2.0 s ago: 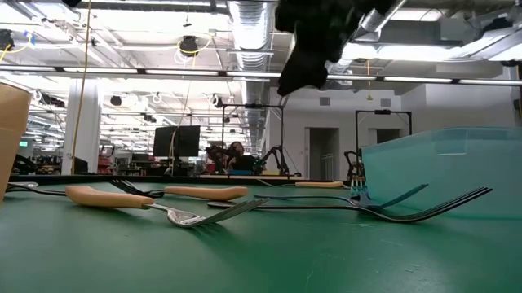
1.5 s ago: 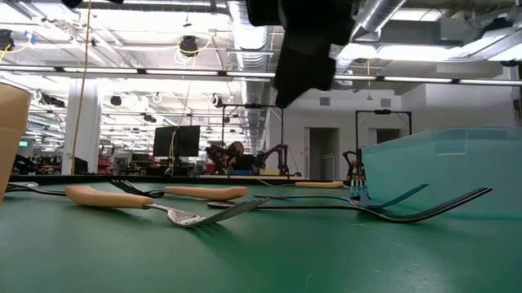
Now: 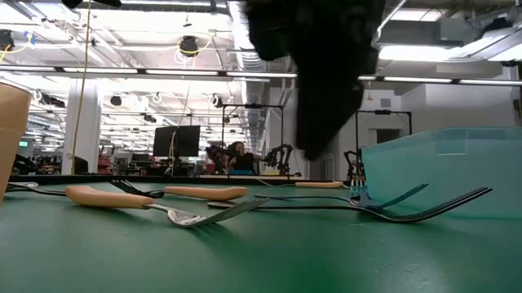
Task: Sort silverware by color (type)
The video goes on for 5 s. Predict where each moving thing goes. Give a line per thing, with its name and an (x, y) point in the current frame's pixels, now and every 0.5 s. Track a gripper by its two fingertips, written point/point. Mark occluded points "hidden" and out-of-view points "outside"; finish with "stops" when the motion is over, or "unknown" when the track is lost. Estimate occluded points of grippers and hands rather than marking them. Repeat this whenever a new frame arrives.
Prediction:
dark metal fork: (351, 208) (351, 208) (347, 206) (330, 192) (313, 178) (273, 161) (194, 104) (135, 59) hidden hidden hidden
robot's right gripper: (297, 159)/(307, 167) (315, 213)/(322, 211) (334, 225)/(338, 223) (334, 221)/(335, 221) (289, 184)/(290, 184) (252, 156)/(253, 157) (195, 121)/(196, 122) (118, 26)/(119, 28) outside outside outside

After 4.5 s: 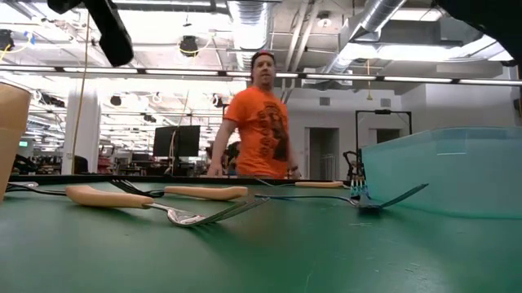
tan plastic container: (10, 138) (10, 138) (10, 138) (11, 138) (11, 138) (16, 150) stops
robot's right gripper: outside outside outside outside outside outside (88, 9)/(105, 32) (187, 102)/(200, 110) (175, 156)/(196, 161) (168, 185)/(190, 187) (177, 197)/(195, 196)

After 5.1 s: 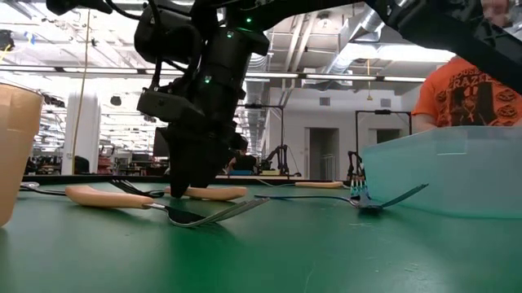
fork with tan handle: (181, 191) (183, 190) (184, 189) (198, 131) (253, 63) (344, 49) (452, 93) (501, 130) hidden hidden hidden
robot's right gripper: (175, 202)/(194, 202) (188, 209)/(196, 208) (185, 194)/(192, 195) (198, 133)/(203, 136) (259, 57)/(261, 61) (354, 53)/(354, 57) (487, 98)/(482, 102) outside outside outside outside

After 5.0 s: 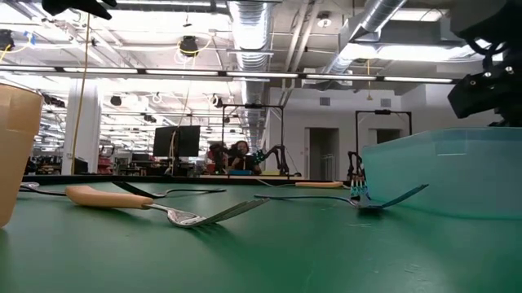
shiny metal fork: (357, 188) (357, 188) (357, 188) (357, 188) (357, 188) (357, 188) (356, 187) (353, 185) (323, 169) (274, 142) (232, 83)
robot's right gripper: outside outside/(519, 167) (422, 103)/(421, 113) (365, 115)/(376, 118) (362, 158)/(375, 158) (369, 192)/(382, 189) (372, 199)/(378, 199) (368, 195)/(369, 195) (316, 170)/(317, 170) (263, 142)/(264, 143) (224, 87)/(225, 88)

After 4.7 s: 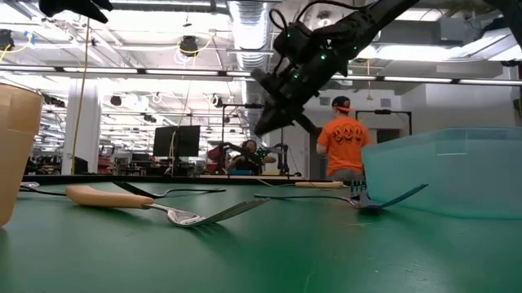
shiny metal fork: (257, 133) (219, 59) hidden hidden hidden hidden hidden hidden hidden hidden hidden
robot's left gripper: (109, 23)/(113, 14) (109, 23)/(113, 14) (109, 23)/(113, 14) (108, 24)/(113, 13) (108, 28)/(114, 18) (108, 49)/(114, 40) stops
robot's right gripper: (253, 132)/(254, 133) (217, 59)/(217, 60) outside outside outside outside outside outside outside outside outside

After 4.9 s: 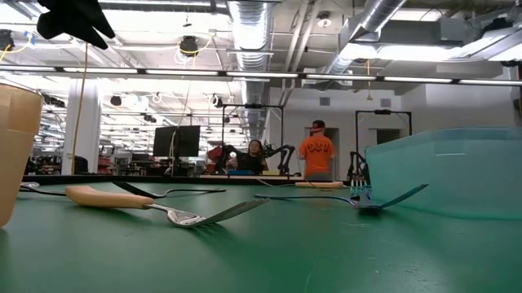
robot's left gripper: (108, 49)/(114, 40) (108, 49)/(114, 40) (108, 49)/(114, 40) (107, 49)/(113, 39) (105, 46)/(110, 35) (106, 16)/(111, 5) (84, 12)/outside (83, 30)/(87, 16) (79, 33)/(82, 18) stops
robot's right gripper: outside outside outside outside outside outside outside/(315, 9) (287, 60)/(292, 71) (208, 49)/(208, 58) (174, 111)/(171, 114) (176, 182)/(171, 180)

